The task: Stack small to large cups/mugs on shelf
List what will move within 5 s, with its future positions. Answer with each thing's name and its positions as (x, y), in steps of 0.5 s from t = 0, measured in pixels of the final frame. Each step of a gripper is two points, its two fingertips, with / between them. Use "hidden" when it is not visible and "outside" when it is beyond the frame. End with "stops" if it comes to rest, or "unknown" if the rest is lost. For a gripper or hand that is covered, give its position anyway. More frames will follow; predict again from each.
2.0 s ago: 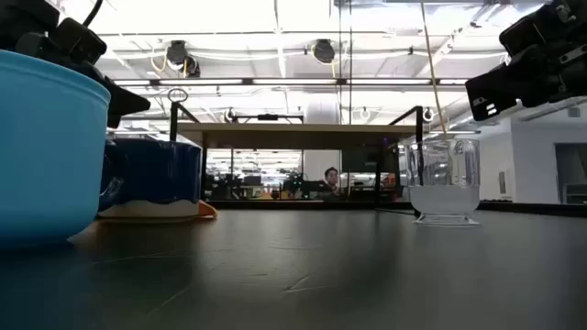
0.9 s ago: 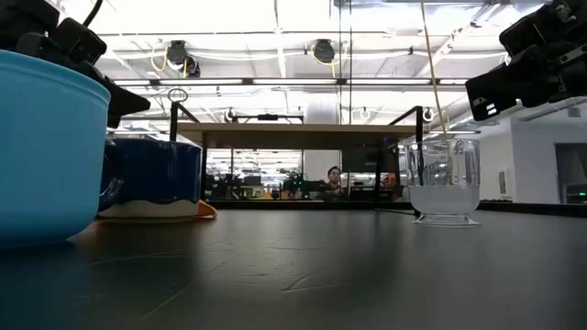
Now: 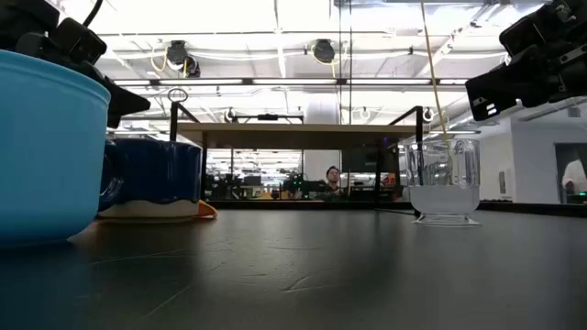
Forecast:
left gripper: (149, 103)/(150, 107) (149, 103)/(150, 107) (149, 103)/(150, 107) (149, 103)/(150, 107) (149, 103)/(150, 107) (149, 102)/(150, 107) (149, 102)/(150, 107) (150, 96)/(151, 100) (153, 66)/(154, 70) (169, 71)/(170, 74) (176, 91)/(179, 91)

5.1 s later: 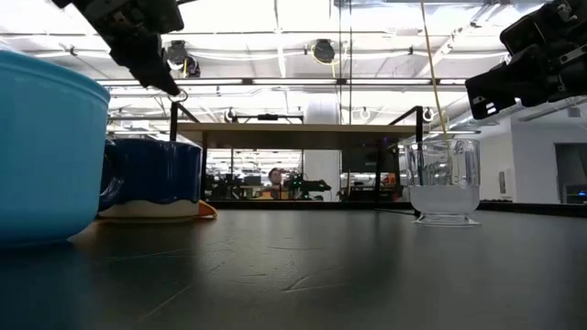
left gripper: (175, 93)/(179, 93) (150, 114)/(153, 112) (143, 113)/(148, 111) (145, 115)/(150, 113) (166, 124)/(171, 122) (175, 116)/(183, 122) (170, 107)/(182, 121) (158, 107)/(177, 125) (149, 107)/(171, 126) (145, 112)/(169, 129) (149, 123)/(172, 135)

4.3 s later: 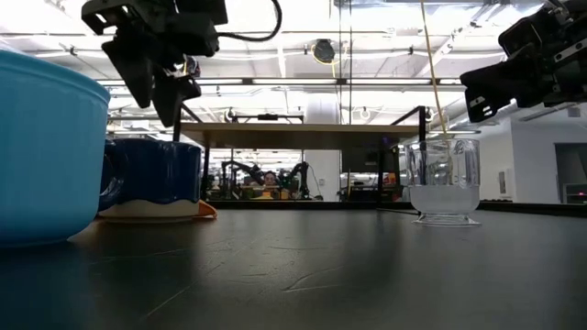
left gripper: (144, 107)/(168, 126) (147, 118)/(171, 133) (151, 130)/(174, 139) (157, 140)/(179, 145) (168, 145)/(185, 149) (158, 147)/(180, 152) (157, 158)/(176, 160) (177, 142)/(194, 147) (177, 147)/(191, 151) (173, 155)/(189, 159) (174, 157)/(187, 161)

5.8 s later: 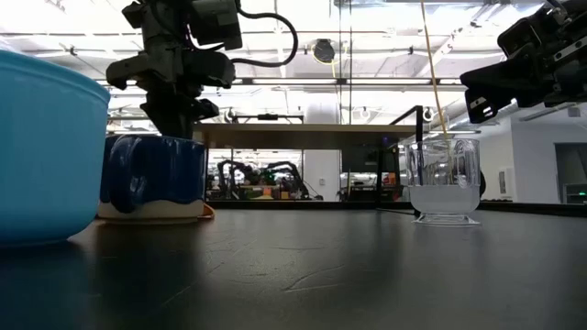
dark blue mug with cream base: (150, 179) (151, 152) (153, 126) (158, 94) (168, 48) (153, 46) (123, 59) (105, 68) (139, 63) (172, 57) (193, 54)
left gripper: (177, 157)/(185, 160) (179, 133)/(187, 137) (181, 108)/(189, 113) (184, 76)/(191, 82) (184, 23)/(190, 30) (157, 20)/(162, 26) (129, 34)/(135, 40) (112, 45)/(118, 50) (134, 45)/(140, 48) (157, 45)/(162, 47) (171, 45)/(175, 46)

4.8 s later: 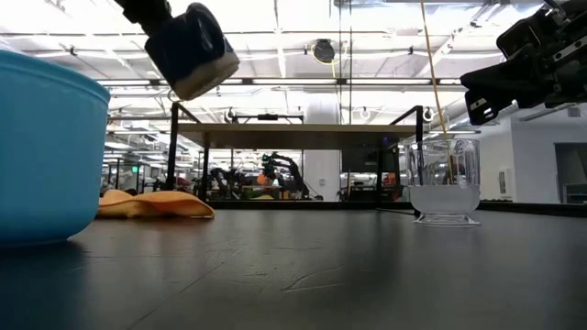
dark blue mug with cream base: (193, 53) (193, 55) (222, 35) (234, 25) (259, 40) (250, 48) (235, 56) (238, 69) (235, 72) (227, 78) (222, 85)
left gripper: (171, 45)/(175, 46) (171, 46)/(175, 47) (206, 26)/(210, 26) (218, 15)/(222, 15) (244, 31)/(247, 29) (236, 39)/(238, 37) (221, 44)/(224, 42) (227, 54)/(230, 53) (226, 57)/(230, 56) (223, 61)/(227, 60) (221, 67)/(225, 67)

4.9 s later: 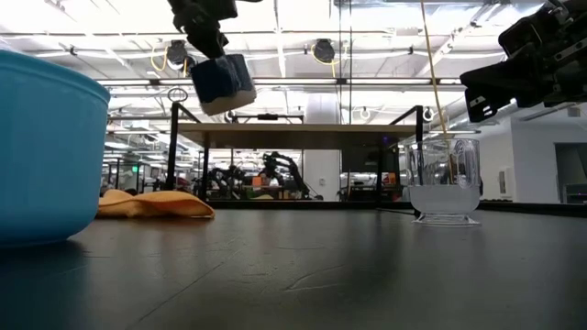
dark blue mug with cream base: (223, 84) (220, 85) (225, 92) (230, 98) stops
left gripper: (222, 67)/(226, 67) (219, 67)/(223, 67) (225, 76)/(229, 76) (231, 84)/(235, 84) (231, 83)/(234, 83) (228, 84)/(231, 84) (225, 86)/(229, 86) (225, 87)/(228, 87) (224, 88)/(228, 88) (223, 90)/(229, 91) (222, 93)/(230, 94)

